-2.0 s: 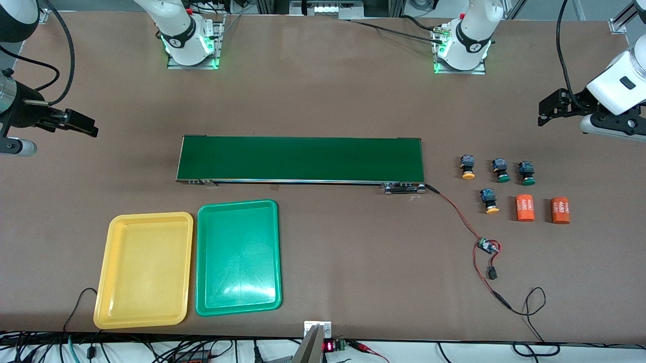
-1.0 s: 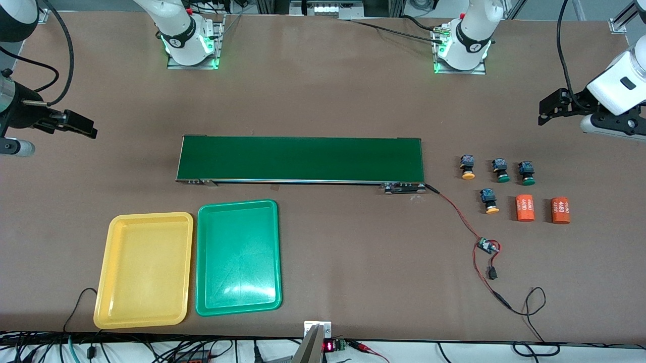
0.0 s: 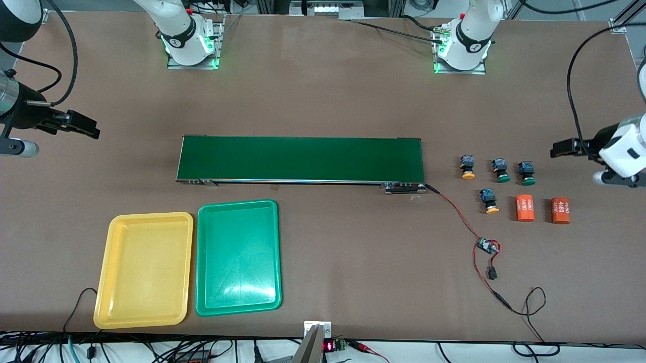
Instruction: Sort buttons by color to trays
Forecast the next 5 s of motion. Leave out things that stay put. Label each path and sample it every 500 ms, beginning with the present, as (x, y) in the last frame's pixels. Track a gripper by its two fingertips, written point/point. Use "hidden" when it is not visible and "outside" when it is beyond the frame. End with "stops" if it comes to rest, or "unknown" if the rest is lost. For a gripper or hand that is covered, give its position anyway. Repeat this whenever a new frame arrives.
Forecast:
orange cylinder: (525, 208) (525, 208) (525, 208) (526, 210) (528, 212) (498, 172) (451, 156) (411, 158) (398, 160) (392, 160) (385, 159)
robot's left gripper: (552, 154)/(586, 157) (535, 191)/(566, 197) (520, 197)/(549, 202) (513, 205)/(539, 209) (518, 211)/(533, 214) (502, 170)/(516, 178) (442, 144)/(449, 158) (402, 151)/(404, 165) (398, 152)/(399, 169) (409, 145)/(414, 172) (437, 132)/(458, 158)
robot's right gripper: (58, 131)/(96, 135) (58, 131)/(96, 135) (58, 131)/(96, 135) (60, 133)/(98, 137) (60, 133)/(98, 137) (59, 135)/(98, 139) (64, 138)/(102, 142) (71, 142)/(108, 146) stops

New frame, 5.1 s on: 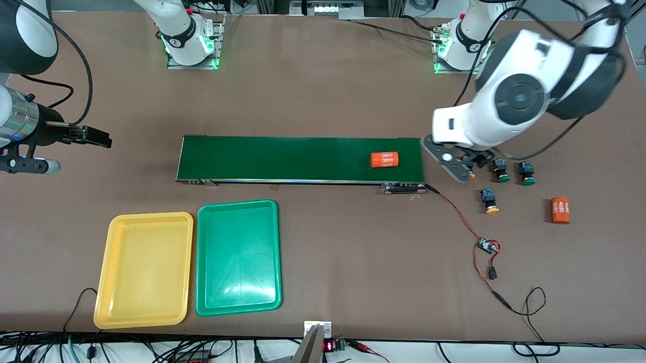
orange cylinder: (385, 159) (377, 159) (370, 159) (364, 159) (358, 159) (351, 159) (345, 159) (338, 158) (332, 158) (326, 158) (320, 158)
yellow push button: (490, 201) (490, 201) (490, 201) (490, 201) (490, 201) (490, 201) (488, 198) (478, 185) hidden hidden hidden
robot's left gripper: (441, 133)/(465, 158) (488, 152)/(526, 163) (497, 181)/(530, 180) (486, 186)/(514, 184) (479, 197)/(505, 195) (475, 198)/(496, 196) (481, 195)/(492, 193) (468, 175)/(481, 175) (415, 152)/(427, 152) (389, 153)/(401, 153) (378, 154)/(400, 154)

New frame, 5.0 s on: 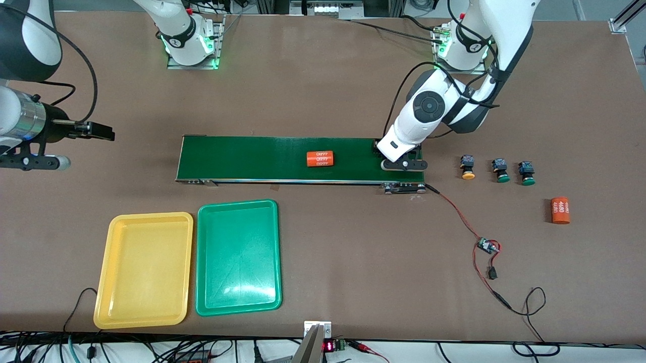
orange cylinder: (320, 158) (313, 158) (307, 158) (300, 158) (294, 158) (288, 158) (281, 158) (275, 158) (269, 158) (263, 157) (256, 157)
yellow push button: hidden (381, 157) (374, 157) (367, 157) (361, 157) (355, 157) (349, 157) (342, 157) (336, 157) (330, 157) (324, 157)
yellow push button: (467, 166) (467, 166) (467, 166) (467, 166) (467, 166) hidden hidden hidden hidden hidden (388, 159)
robot's left gripper: (378, 154)/(400, 154) (398, 142)/(428, 141) (448, 150)/(477, 152) (455, 155)/(481, 159) (455, 161)/(478, 164) (459, 163)/(470, 164) (457, 157)/(470, 160) (410, 148)/(422, 151) (393, 151)/(404, 153) (389, 154)/(410, 158) (447, 153)/(478, 154)
robot's right gripper: (77, 135)/(112, 137) (91, 127)/(124, 128) (108, 118)/(140, 119) (138, 119)/(169, 121) (160, 117)/(191, 119) (179, 121)/(210, 122) (190, 121)/(220, 123) (193, 123)/(223, 124) (193, 123)/(223, 124) (194, 125)/(225, 127) (230, 134)/(258, 134)

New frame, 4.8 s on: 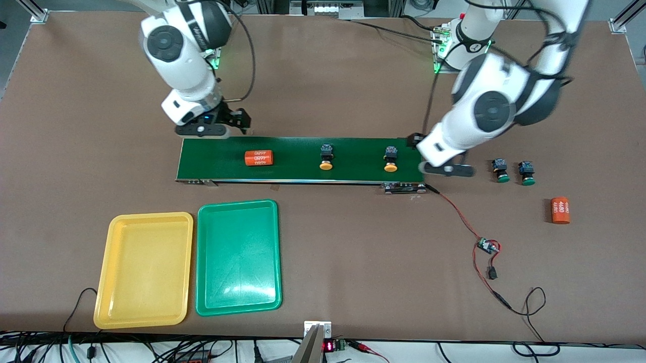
orange cylinder: (258, 157) (252, 157) (246, 157) (239, 157) (234, 157) (228, 157) (222, 157) (216, 157) (210, 157) (204, 157) (198, 157)
orange cylinder: (560, 210) (560, 210) (560, 210) (560, 210) (560, 210) (560, 210) (554, 209) (548, 208) (506, 188) (451, 173) (403, 166)
yellow push button: (326, 157) (319, 157) (314, 157) (307, 157) (301, 157) (294, 157) (277, 159) (259, 161) (180, 187) (124, 214) (114, 232)
yellow push button: (391, 159) (384, 159) (377, 159) (371, 159) (365, 159) (359, 158) (353, 158) (347, 158) (341, 158) (336, 158) (330, 158)
robot's left gripper: (416, 147)/(446, 150) (502, 168)/(534, 169) (541, 191)/(574, 199) (548, 196)/(578, 205) (542, 201)/(569, 210) (541, 200)/(568, 208) (541, 204)/(557, 208) (541, 206)/(555, 210) (501, 171)/(510, 180) (451, 165)/(457, 177) (401, 155)/(403, 169)
robot's right gripper: (215, 132)/(244, 133) (252, 132)/(280, 132) (267, 138)/(294, 140) (272, 147)/(299, 150) (276, 152)/(303, 155) (280, 153)/(306, 155) (285, 157)/(297, 158) (256, 163)/(269, 164) (174, 192)/(189, 193) (109, 205)/(124, 207) (111, 233)/(125, 235)

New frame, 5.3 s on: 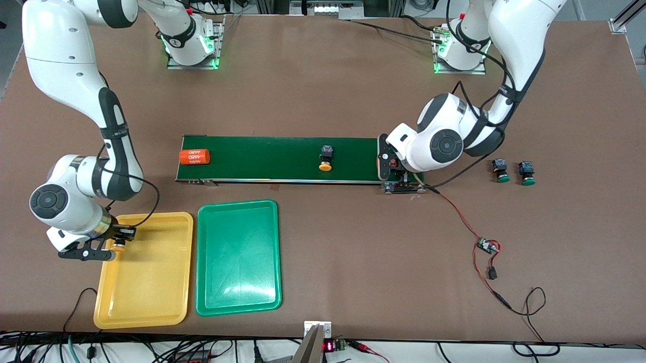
orange cylinder: (194, 156) (188, 156) (183, 156) (172, 161) (159, 173) (154, 179) stops
orange cylinder: (392, 162) (386, 160) (379, 157) (373, 155) (367, 156) (362, 156) (356, 156) (350, 156) (344, 156) (338, 156) (332, 155)
yellow push button: (326, 158) (320, 158) (314, 158) (308, 158) (302, 158) (296, 158) (291, 158) (285, 157) (279, 157) (274, 162) (238, 182)
green push button: (501, 170) (501, 170) (501, 170) (501, 170) (501, 170) (501, 170) (501, 170) (501, 170) (498, 170) (445, 161) (407, 158)
robot's left gripper: (393, 155)/(393, 169) (390, 151)/(391, 172) (410, 144)/(419, 172) (468, 155)/(492, 176) (487, 155)/(514, 161) (487, 163)/(512, 165) (489, 163)/(514, 165) (490, 163)/(503, 163) (494, 162)/(506, 163) (438, 151)/(450, 154) (383, 148)/(394, 151)
robot's right gripper: (116, 237)/(129, 238) (112, 238)/(137, 240) (123, 223)/(151, 224) (139, 183)/(169, 185) (176, 152)/(207, 155) (228, 146)/(257, 150) (255, 156)/(282, 158) (261, 155)/(288, 157) (266, 156)/(292, 157) (271, 162)/(283, 162) (229, 182)/(242, 183)

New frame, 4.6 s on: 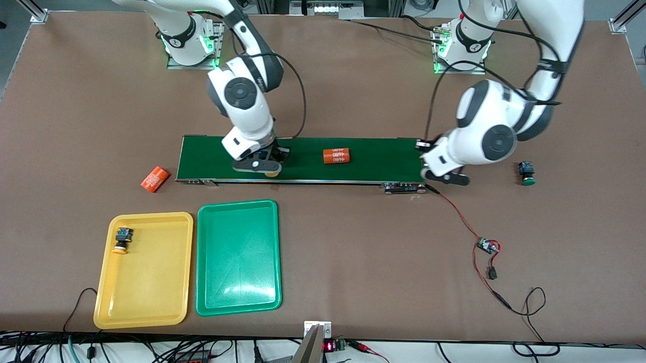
orange cylinder: (336, 155) (330, 155) (324, 155) (318, 155) (311, 155) (305, 155) (299, 155) (293, 155) (287, 155) (281, 155) (278, 155)
yellow push button: (273, 163) (226, 189) (180, 214) (174, 220) (167, 226) (161, 232) stops
green push button: (427, 157) (401, 158) (374, 158) (368, 159) (362, 160) (356, 160) (350, 160) (344, 160) (338, 159) (332, 159) (329, 159)
robot's left gripper: (420, 148)/(431, 150) (375, 149)/(386, 151) (369, 148)/(389, 152) (426, 140)/(457, 143) (492, 157)/(525, 156) (519, 167)/(550, 168) (521, 169)/(550, 169) (515, 168)/(542, 168) (514, 167)/(529, 168) (516, 162)/(528, 162) (487, 157)/(498, 159)
robot's right gripper: (265, 164)/(277, 165) (207, 193)/(221, 193) (174, 213)/(187, 214) (159, 228)/(172, 229) (148, 230)/(164, 231) (145, 231)/(173, 232) (168, 190)/(196, 191) (179, 143)/(210, 144) (196, 133)/(226, 135) (217, 140)/(246, 143) (247, 140)/(275, 143)

